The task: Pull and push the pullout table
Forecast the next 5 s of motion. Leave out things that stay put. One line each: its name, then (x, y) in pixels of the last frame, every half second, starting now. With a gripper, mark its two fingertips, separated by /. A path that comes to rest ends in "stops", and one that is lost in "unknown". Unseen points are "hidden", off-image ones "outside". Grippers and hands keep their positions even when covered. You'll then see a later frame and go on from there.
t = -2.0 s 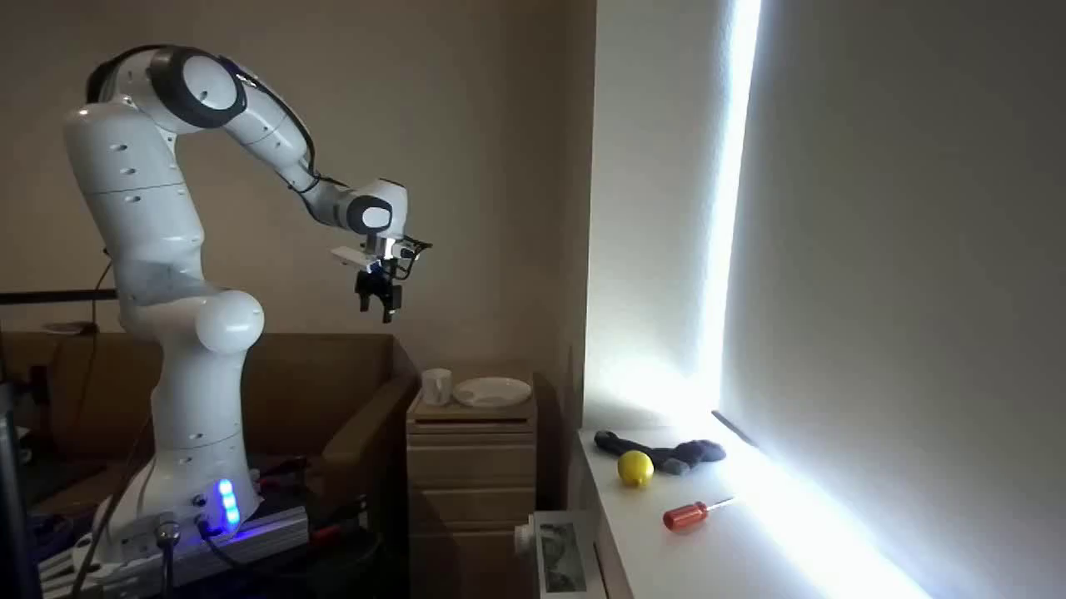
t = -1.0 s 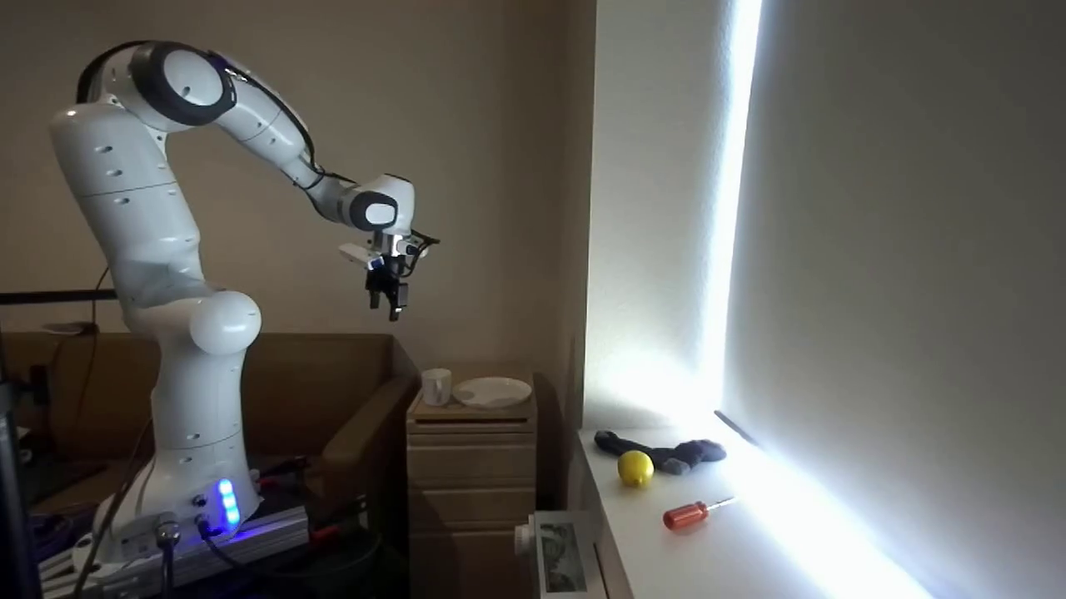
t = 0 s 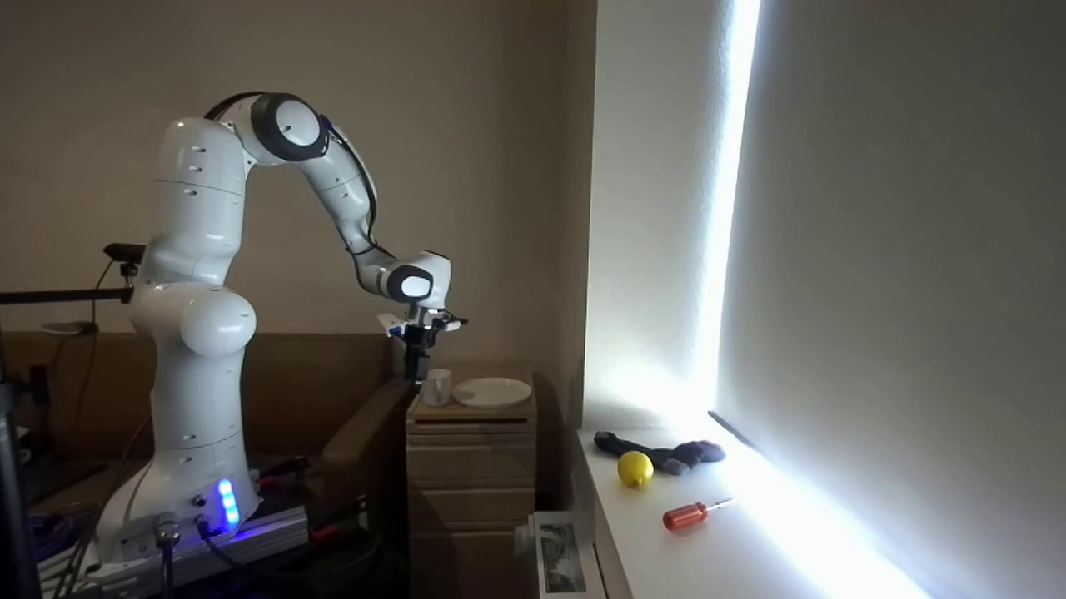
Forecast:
gripper: (417, 392)/(409, 381) (430, 407)/(429, 391) (436, 411)/(438, 394) (441, 427)/(444, 410) (448, 434)/(452, 417) (452, 439)/(457, 421) (450, 442)/(458, 423) (451, 445)/(459, 425) (455, 446)/(462, 426) (468, 457)/(476, 438) (462, 413)/(470, 391)

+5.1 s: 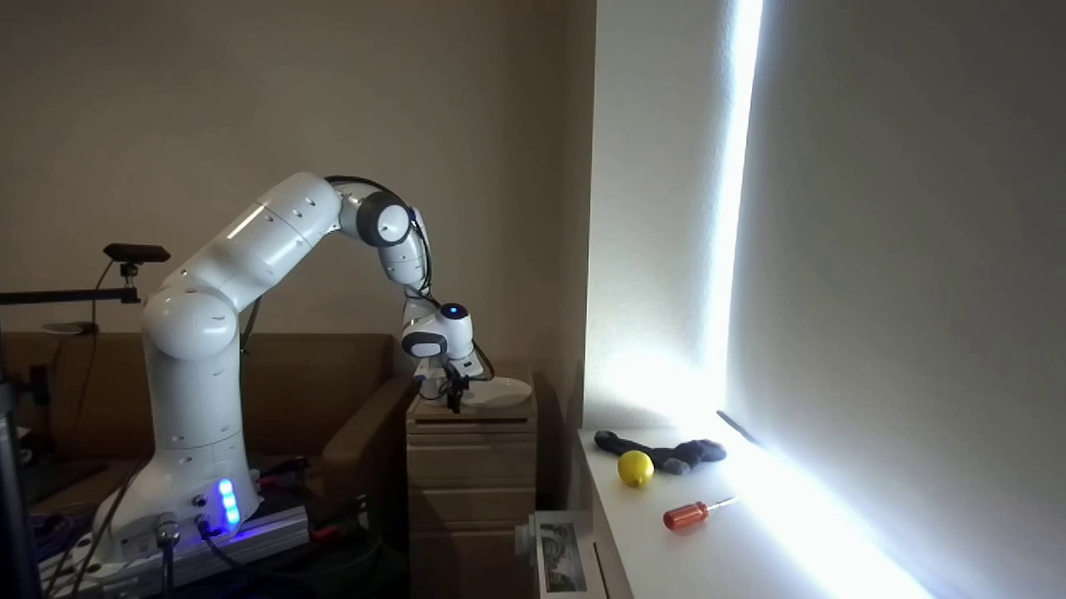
gripper: (458, 412)/(466, 391) (459, 426)/(466, 405) (459, 430)/(466, 410) (458, 441)/(465, 422) (458, 442)/(464, 423) (457, 444)/(462, 424) (459, 440)/(463, 425) (462, 429)/(463, 425) (464, 427)/(464, 427) (460, 436)/(464, 426) (459, 444)/(464, 423)

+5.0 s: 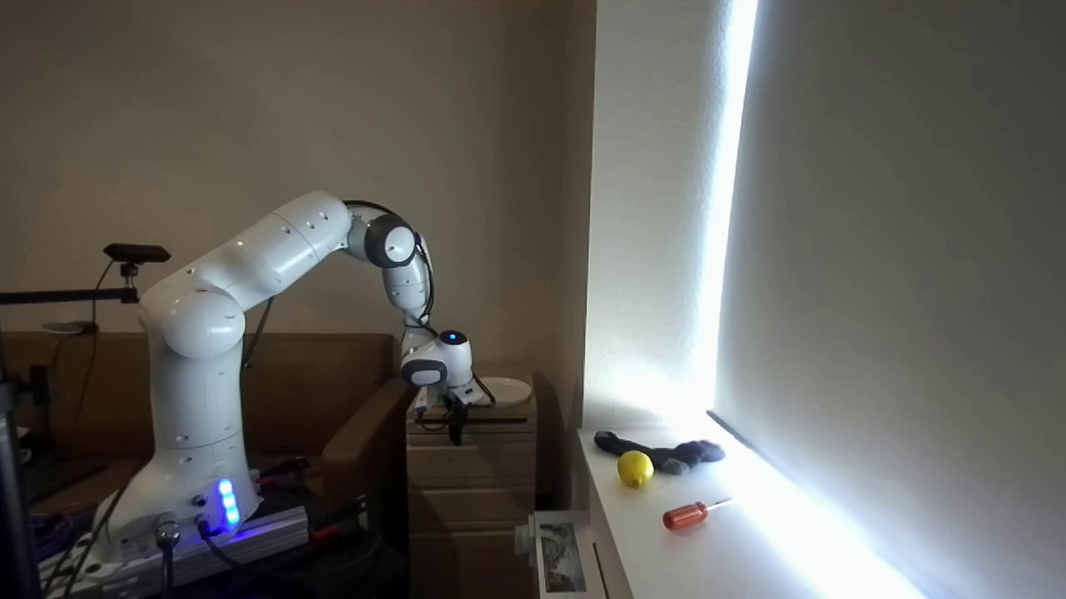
wooden pullout table: (471, 426) (471, 426) (470, 429) (470, 433) (468, 443) (465, 454) stops
gripper: (459, 444)/(464, 423) (461, 446)/(463, 426) (459, 446)/(463, 429) (453, 453)/(462, 437) (441, 470)/(458, 455) (430, 487)/(455, 474) (428, 488)/(456, 475) (439, 485)/(468, 471) (466, 483)/(502, 470) (452, 506)/(493, 497) (439, 521)/(479, 513)

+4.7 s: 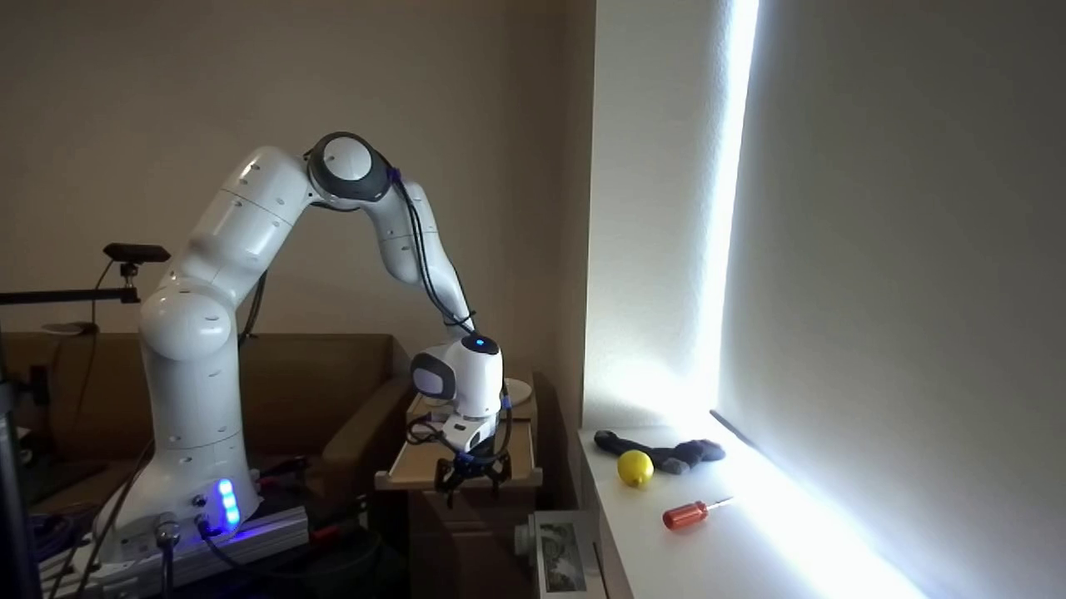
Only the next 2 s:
wooden pullout table: (465, 456) (465, 456) (466, 450) (468, 440) (469, 432)
gripper: (452, 507)/(493, 497) (435, 521)/(474, 514) (455, 502)/(490, 491) (467, 474)/(497, 459) (463, 454)/(488, 437)

